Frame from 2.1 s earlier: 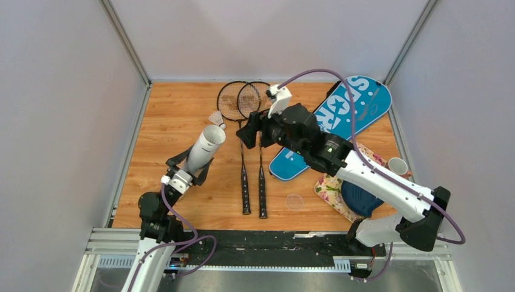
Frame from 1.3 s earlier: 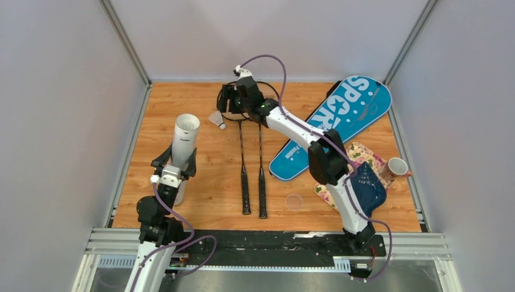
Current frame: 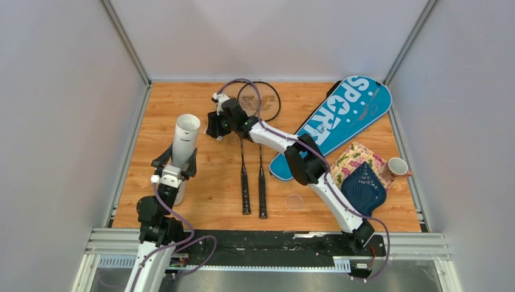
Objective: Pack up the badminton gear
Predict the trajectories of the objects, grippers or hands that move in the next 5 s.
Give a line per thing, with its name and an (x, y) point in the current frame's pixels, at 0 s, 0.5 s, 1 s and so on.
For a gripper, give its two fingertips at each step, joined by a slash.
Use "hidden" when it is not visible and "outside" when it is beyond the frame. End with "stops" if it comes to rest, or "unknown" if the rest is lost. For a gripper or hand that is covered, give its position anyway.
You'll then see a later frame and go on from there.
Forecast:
white shuttlecock tube: (183, 158) (183, 158) (182, 158) (182, 158) (182, 158) (183, 158) (193, 161) (204, 165) stops
white shuttlecock: (215, 132) (217, 154) (220, 171) (221, 175) hidden hidden (246, 154) (261, 135) (247, 142) (237, 147) (232, 148)
robot's left gripper: (176, 141)/(195, 147) (176, 141)/(195, 147) (175, 141)/(195, 147) (174, 141)/(194, 147) (174, 141)/(194, 147) (175, 141)/(194, 147) (192, 143)/(209, 154) (209, 151)/(222, 166) stops
robot's right gripper: (208, 132)/(217, 129) (219, 164)/(224, 153) (227, 166)/(240, 156) (212, 168)/(228, 161) (225, 172)/(236, 166) (234, 169)/(235, 168) (255, 148)/(255, 148) (263, 130)/(263, 130) (246, 145)/(246, 145) (240, 144)/(240, 144) (241, 146)/(249, 139)

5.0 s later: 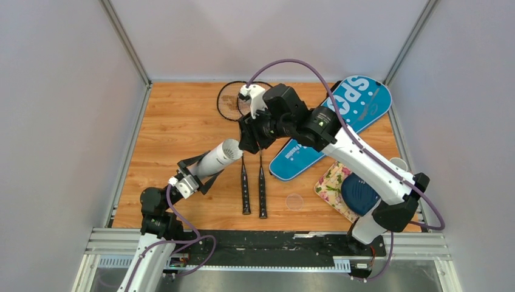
white shuttlecock: (232, 148) (231, 148) (230, 146) (230, 146) (226, 141) (224, 140) (224, 140) (224, 140) hidden hidden hidden
clear round tube lid: (295, 202) (295, 202) (295, 202) (295, 202) (295, 202) (295, 202) (295, 202) (285, 185) (255, 144) (233, 146) (230, 146)
robot's right gripper: (240, 146)/(249, 139) (235, 151)/(239, 148) (242, 147)/(250, 142) (235, 148)/(242, 144) (284, 169)/(299, 164) (283, 208)/(293, 204) (283, 209)/(287, 207) (284, 198)/(284, 198) (251, 141)/(251, 141) (234, 149)/(234, 149) (228, 148)/(228, 148)

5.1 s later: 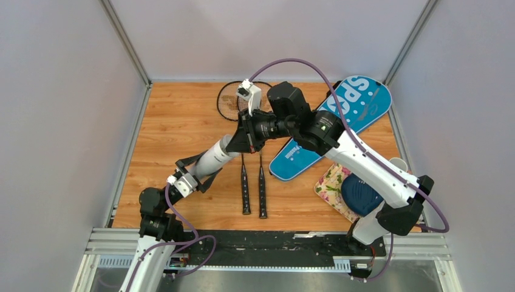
white shuttlecock tube: (205, 165) (206, 165) (206, 166) (207, 166) (206, 166) (206, 165) (206, 165) (205, 164) (193, 158) (180, 152) (172, 148)
clear round tube lid: (230, 146) (231, 147) (232, 148) (233, 149) (232, 149) (231, 149) (231, 148) (229, 146) (207, 120) (190, 104) (184, 103)
robot's left gripper: (209, 152)/(221, 167) (209, 152)/(222, 167) (210, 153)/(222, 168) (211, 154)/(223, 170) (211, 154)/(223, 170) (210, 153)/(222, 169) (209, 152)/(221, 168) (208, 151)/(221, 167) (194, 139)/(210, 149) (174, 129)/(190, 131) (167, 126)/(181, 130)
robot's right gripper: (227, 148)/(227, 148) (226, 150)/(226, 150) (226, 153)/(226, 153) (225, 156)/(225, 156) (223, 157)/(223, 157) (222, 157)/(224, 156) (228, 147)/(233, 146) (223, 143)/(223, 143) (253, 127)/(256, 126) (286, 159)/(291, 158) (292, 172)/(297, 171)

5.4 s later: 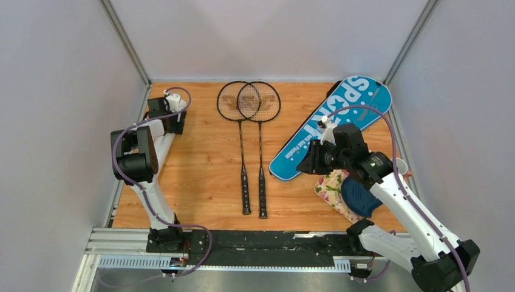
robot's left gripper: (164, 125)/(181, 129) (167, 133)/(184, 133) (161, 117)/(180, 114) (240, 154)/(253, 163) (266, 142)/(279, 149) (280, 150)/(289, 154) (290, 153)/(290, 153) (292, 152)/(292, 152) (293, 155)/(293, 155) stops
robot's right gripper: (297, 169)/(301, 168) (299, 172)/(303, 173) (298, 170)/(303, 170) (309, 157)/(315, 163) (306, 158)/(314, 164) (307, 156)/(313, 161) (305, 155)/(313, 162) (318, 118)/(332, 129) (312, 120)/(326, 126) (313, 126)/(326, 130) (311, 127)/(325, 131)

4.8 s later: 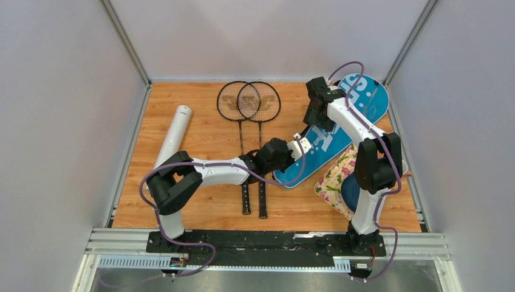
blue racket bag: (333, 129) (333, 129) (324, 132) (313, 136) (305, 139) (303, 140) (303, 141) (300, 141) (300, 141) (311, 140) (312, 142)
robot's left gripper: (294, 156)/(294, 156) (294, 157)/(294, 157) (287, 143)/(298, 155) (278, 142)/(292, 149) (266, 142)/(283, 150) (286, 145)/(289, 146) (293, 150)/(293, 150) (292, 149)/(292, 149) (284, 144)/(288, 147) (256, 128)/(265, 128) (252, 146)/(261, 146)
robot's right gripper: (311, 125)/(326, 130) (315, 129)/(318, 130) (314, 132)/(314, 132) (308, 138)/(308, 138) (312, 147)/(312, 147) (313, 146)/(313, 146) (320, 146)/(327, 148) (313, 126)/(319, 127) (314, 127)/(314, 127) (323, 129)/(323, 129) (322, 130)/(322, 130)

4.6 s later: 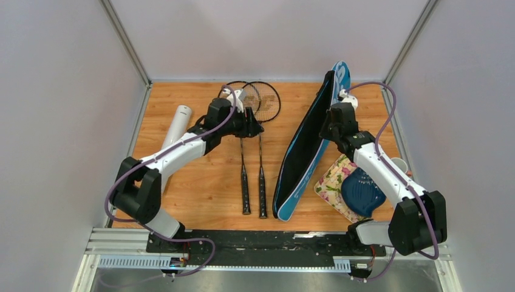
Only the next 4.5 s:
black badminton racket: (260, 148) (260, 148) (260, 148) (254, 148) (259, 137) (261, 135) (268, 132) (259, 148) (275, 139) (284, 137)
black badminton racket: (241, 147) (241, 147) (241, 147) (232, 145) (229, 145) stops
robot's left gripper: (255, 129)/(264, 130) (254, 146)/(263, 146) (259, 143)/(264, 143) (255, 142)/(255, 142) (253, 124)/(253, 124) (261, 136)/(261, 136) (269, 132)/(269, 132) (264, 150)/(264, 150) (284, 136)/(284, 136) (288, 144)/(288, 144)

